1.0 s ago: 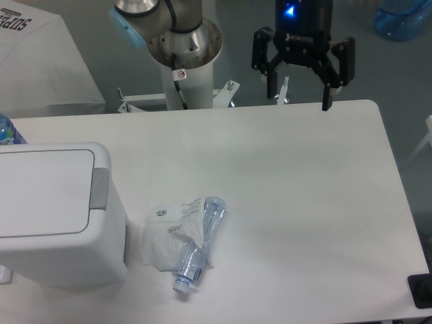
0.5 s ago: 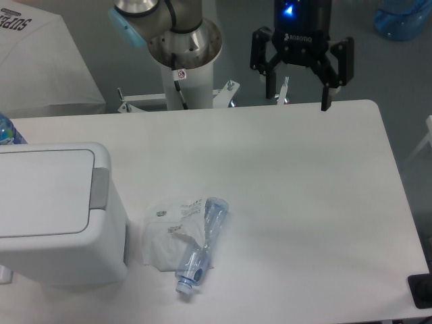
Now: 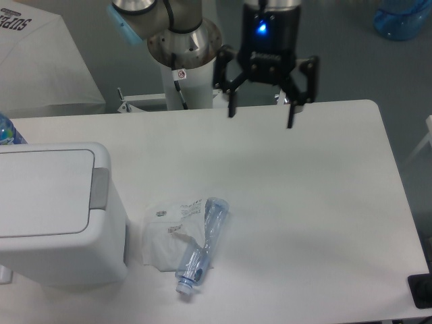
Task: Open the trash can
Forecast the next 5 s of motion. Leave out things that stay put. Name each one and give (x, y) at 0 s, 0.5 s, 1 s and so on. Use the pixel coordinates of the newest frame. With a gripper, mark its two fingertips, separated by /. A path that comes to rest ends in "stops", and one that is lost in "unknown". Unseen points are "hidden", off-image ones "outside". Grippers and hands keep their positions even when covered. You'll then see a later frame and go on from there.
white trash can lid: (45, 193) (45, 193) (45, 193) (45, 193) (45, 193) (45, 193) (45, 193) (45, 193) (37, 189) (12, 174) hidden
gripper: (289, 124)/(235, 115) (226, 150)/(173, 142) (192, 166)/(140, 159) (166, 188)/(114, 178) (161, 192)/(109, 182) (157, 195)/(105, 185) (157, 198)/(105, 188) (156, 198)/(105, 188) (157, 199)/(106, 189) (157, 199)/(106, 190) (156, 198)/(103, 187)

